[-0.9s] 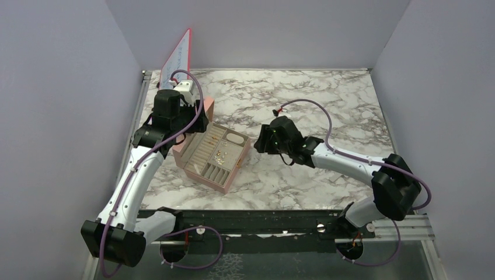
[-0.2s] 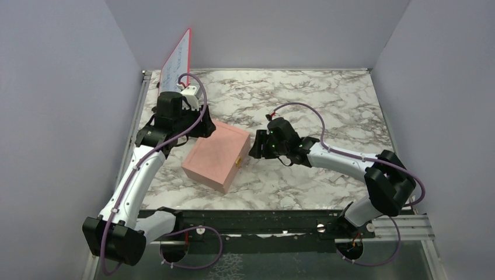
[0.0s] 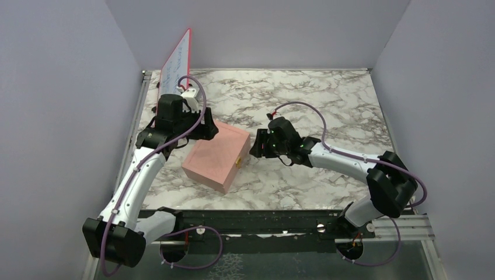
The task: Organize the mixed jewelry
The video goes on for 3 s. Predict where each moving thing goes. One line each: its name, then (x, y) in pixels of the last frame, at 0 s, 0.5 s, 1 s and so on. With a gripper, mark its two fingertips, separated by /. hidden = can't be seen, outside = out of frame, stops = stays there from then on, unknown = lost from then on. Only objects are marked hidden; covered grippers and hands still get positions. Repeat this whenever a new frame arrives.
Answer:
robot's left gripper: (202, 127)/(218, 129) (192, 156)/(208, 151) (198, 160)/(204, 157) (202, 157)/(206, 155) (205, 156)/(209, 154) (192, 164)/(210, 154) (184, 167)/(204, 154)
robot's right gripper: (251, 152)/(260, 151) (238, 134)/(250, 132) (242, 139)/(250, 138) (242, 141)/(249, 140) (242, 140)/(249, 140) (237, 131)/(247, 128) (249, 128)/(260, 125)

